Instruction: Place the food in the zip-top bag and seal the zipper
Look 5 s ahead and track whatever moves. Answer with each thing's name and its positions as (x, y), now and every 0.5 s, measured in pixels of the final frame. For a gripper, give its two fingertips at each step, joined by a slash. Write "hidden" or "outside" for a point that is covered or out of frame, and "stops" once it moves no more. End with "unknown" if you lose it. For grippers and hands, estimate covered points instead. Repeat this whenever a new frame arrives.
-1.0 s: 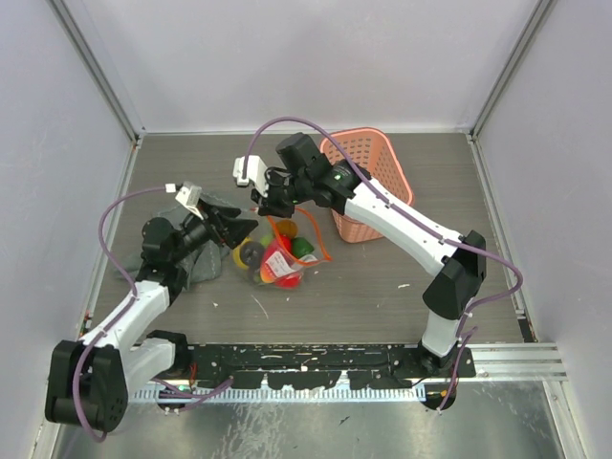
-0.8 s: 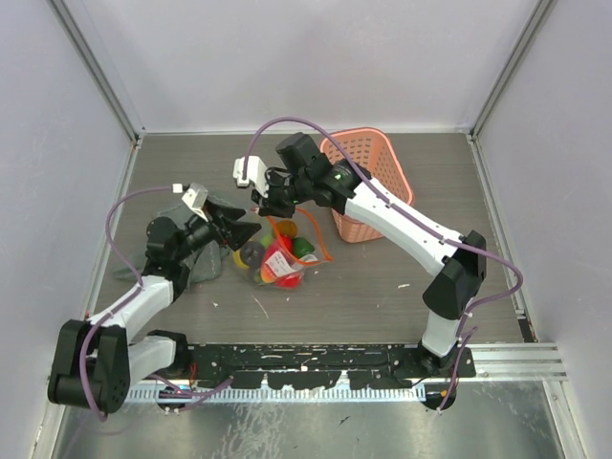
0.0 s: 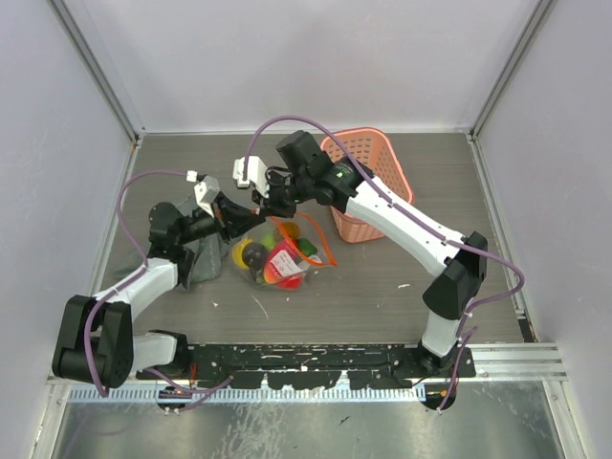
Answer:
clear zip-top bag of fruit with orange zipper: (281, 252) (280, 252) (281, 251) (288, 246) (289, 245) (288, 245) (284, 238) (286, 221) (295, 220) (296, 235) (295, 253)
robot's left gripper: (264, 216)/(265, 217) (262, 215)/(263, 216) (257, 210)/(258, 212) (251, 207)/(252, 208) (247, 206)/(248, 207) (244, 207)/(245, 207) (242, 204)/(243, 204) (244, 169)/(245, 170) (248, 219)/(250, 219) (227, 248)/(237, 247) (178, 243)/(207, 237)
robot's right gripper: (261, 213)/(261, 211) (272, 215)/(272, 212) (292, 218)/(293, 216) (310, 225)/(311, 223) (327, 236)/(328, 233) (340, 244)/(342, 242) (340, 243)/(342, 242) (344, 186)/(346, 185) (342, 229)/(343, 228) (342, 261)/(347, 255) (360, 239)/(394, 221)

